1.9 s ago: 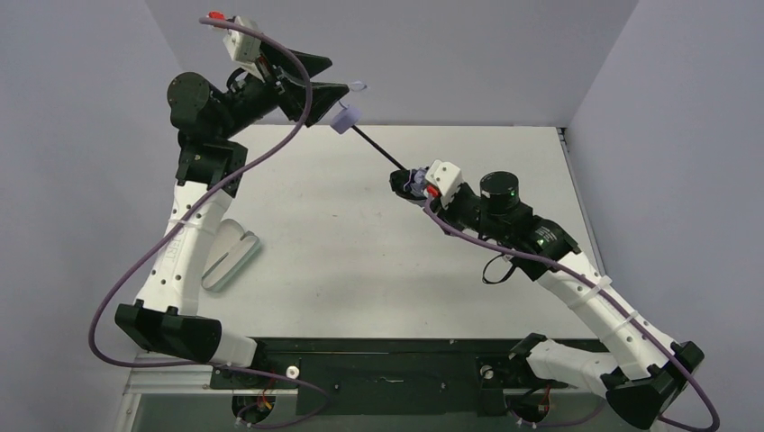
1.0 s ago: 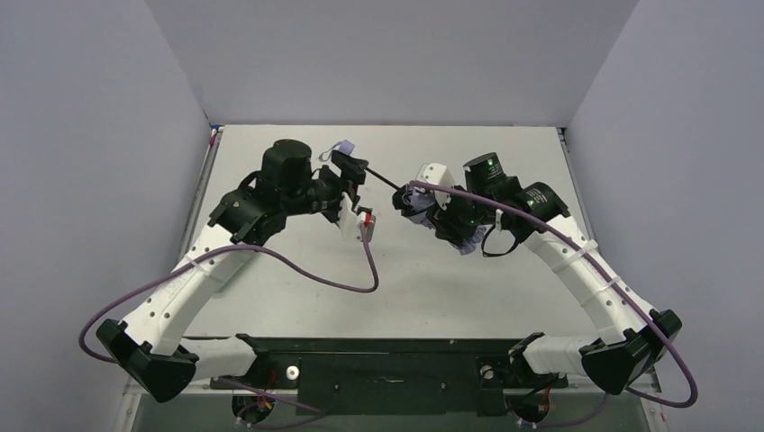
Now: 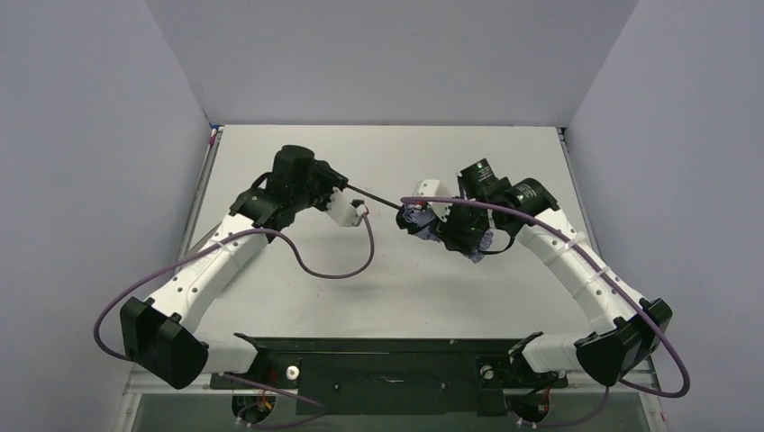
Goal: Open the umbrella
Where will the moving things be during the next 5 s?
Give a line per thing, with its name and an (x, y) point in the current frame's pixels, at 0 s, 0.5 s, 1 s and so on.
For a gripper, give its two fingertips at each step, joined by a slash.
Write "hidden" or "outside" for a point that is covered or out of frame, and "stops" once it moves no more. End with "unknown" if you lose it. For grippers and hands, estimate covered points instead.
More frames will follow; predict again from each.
lavender and black umbrella: (418, 218) (421, 222) (423, 222) (420, 207) (432, 144) (428, 136) (425, 140) (422, 142) (419, 145) (405, 145) (390, 141)
robot's left gripper: (324, 165)/(321, 174) (302, 163)/(300, 172) (311, 153)/(304, 178) (358, 150)/(351, 187) (362, 128)/(381, 167) (383, 115)/(402, 126) (393, 119)/(411, 118) (406, 128)/(418, 127) (419, 136)/(432, 136) (419, 138)/(420, 138) (409, 132)/(410, 132)
robot's right gripper: (449, 247)/(453, 236) (460, 256)/(464, 246) (461, 258)/(465, 248) (452, 248)/(457, 240) (437, 196)/(445, 192) (416, 178)/(426, 174) (416, 181)/(427, 177) (418, 181)/(431, 176) (417, 185)/(429, 180) (407, 192)/(433, 178) (416, 204)/(433, 185)

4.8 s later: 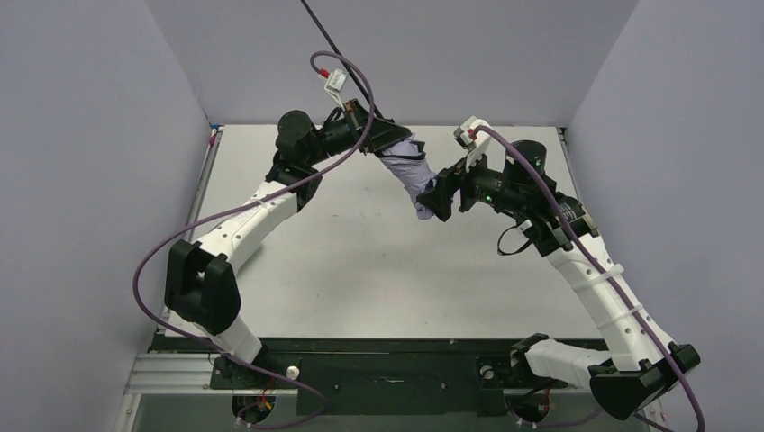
lavender and black umbrella: (390, 140) (389, 142) (392, 144) (411, 135) (413, 133) (394, 131) (386, 132) (389, 136) (390, 133) stops
robot's left gripper: (410, 130)/(410, 130) (413, 132)/(413, 132) (419, 128)/(418, 129) (366, 86)/(381, 92) (404, 131)/(428, 140) (418, 137)/(428, 138) (405, 127)/(408, 128) (424, 132)/(419, 140) (426, 132)/(420, 141) (418, 125)/(413, 133) (378, 103)/(386, 109)
robot's right gripper: (418, 196)/(439, 177) (415, 209)/(429, 190) (398, 205)/(401, 199) (415, 184)/(420, 180) (418, 185)/(425, 181) (408, 185)/(417, 180) (426, 172)/(446, 157) (395, 181)/(403, 166) (382, 188)/(383, 179) (381, 182)/(384, 175) (401, 178)/(408, 173)

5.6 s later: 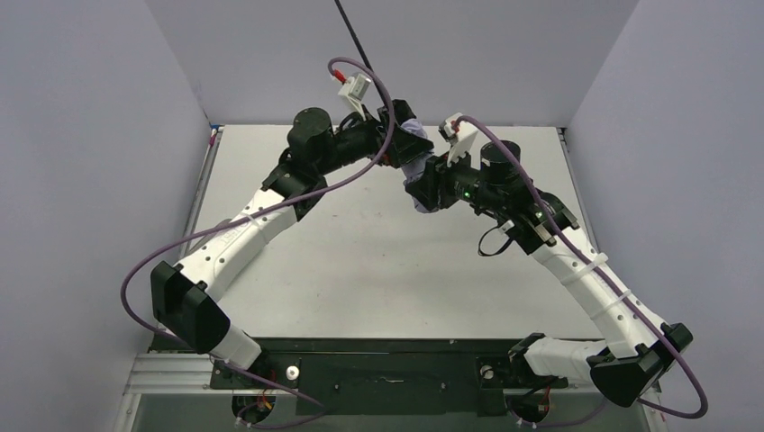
lavender and black umbrella: (401, 134) (390, 133) (396, 136) (403, 135) (398, 153) (392, 174) (388, 189) (389, 192) (389, 193) (387, 199) (384, 204)
robot's left gripper: (412, 137)/(431, 142) (413, 135)/(415, 135) (421, 137)/(421, 137) (376, 121)/(385, 128) (389, 169)/(386, 211) (416, 218)/(408, 233) (416, 216)/(410, 228) (414, 216)/(412, 221) (412, 219)/(412, 219) (406, 227)/(406, 227) (401, 234)/(401, 234)
robot's right gripper: (407, 187)/(417, 181) (418, 190)/(439, 175) (405, 196)/(420, 185) (413, 192)/(418, 189) (431, 221)/(436, 218) (426, 237)/(431, 233) (424, 241)/(428, 237) (424, 243)/(429, 238) (425, 240)/(430, 236) (424, 240)/(428, 237) (422, 234)/(426, 232)

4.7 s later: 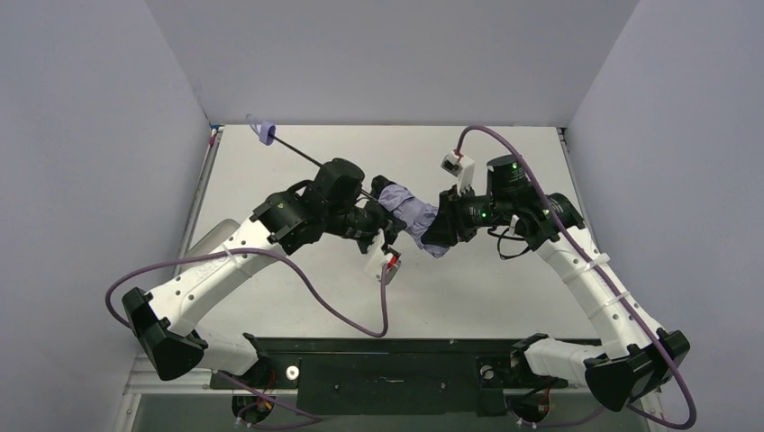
lavender and black umbrella: (386, 202) (385, 200) (396, 174) (406, 153) (405, 141) (402, 141) (395, 147) (387, 175) (398, 199) (406, 205) (408, 201)
robot's left gripper: (404, 229)/(404, 229) (395, 248)/(395, 248) (394, 243)/(382, 270) (342, 150)/(363, 164) (358, 116)/(369, 109) (369, 108)/(371, 105) (374, 95)/(374, 95) (376, 112)/(376, 113) (407, 174)/(408, 175) (412, 160)/(412, 161) (393, 133)/(393, 134)
robot's right gripper: (423, 238)/(427, 235) (421, 225)/(426, 223) (429, 207)/(433, 205) (440, 187)/(446, 186) (427, 189)/(434, 184) (430, 190)/(438, 184) (425, 199)/(443, 185) (454, 191)/(482, 178) (446, 176)/(466, 168) (408, 205)/(421, 194) (440, 233)/(445, 226)

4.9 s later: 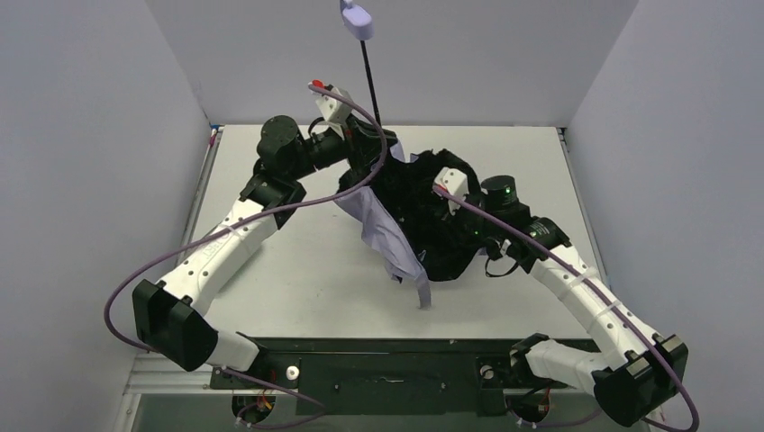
lavender and black umbrella: (407, 200) (415, 207) (424, 220) (431, 227) (435, 220) (427, 217) (424, 220) (404, 219) (383, 218) (365, 226) (364, 227)
robot's left gripper: (396, 136)/(397, 137) (405, 145)/(406, 145) (421, 150)/(421, 151) (408, 138)/(416, 157) (382, 175)/(393, 198) (315, 192)/(326, 202) (390, 171)/(395, 184) (403, 202)/(403, 204) (354, 225)/(354, 225) (342, 227)/(342, 227) (341, 232)/(341, 232)
robot's right gripper: (434, 229)/(439, 223) (434, 227)/(447, 208) (398, 182)/(411, 169) (399, 175)/(400, 175) (409, 166)/(410, 166) (415, 163)/(415, 163) (412, 165)/(413, 164) (410, 160)/(411, 159) (398, 175)/(399, 174) (382, 183)/(397, 173) (370, 149)/(382, 140)

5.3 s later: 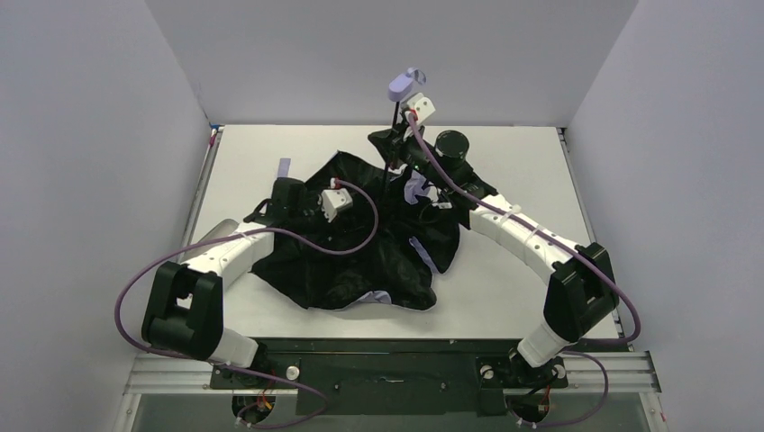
lavender and black umbrella: (364, 227) (370, 225) (375, 229) (378, 235) (378, 237) (389, 246) (392, 241) (388, 247) (387, 252) (382, 256) (376, 258)
robot's left gripper: (337, 232)/(337, 232) (351, 208)/(357, 221) (387, 245)/(387, 253) (381, 257)/(380, 264) (398, 218)/(399, 222) (424, 239)/(421, 253) (408, 217)/(409, 253) (342, 174)/(351, 180) (379, 193)/(383, 192) (400, 206)/(404, 203) (377, 195)/(384, 189)
robot's right gripper: (370, 136)/(370, 136) (374, 137)/(374, 137) (376, 137)/(376, 137) (377, 137)/(377, 137) (371, 144)/(371, 144) (370, 145)/(370, 145) (379, 141)/(379, 141) (371, 146)/(371, 146) (361, 157)/(361, 157) (353, 160)/(353, 160) (352, 164)/(352, 164)

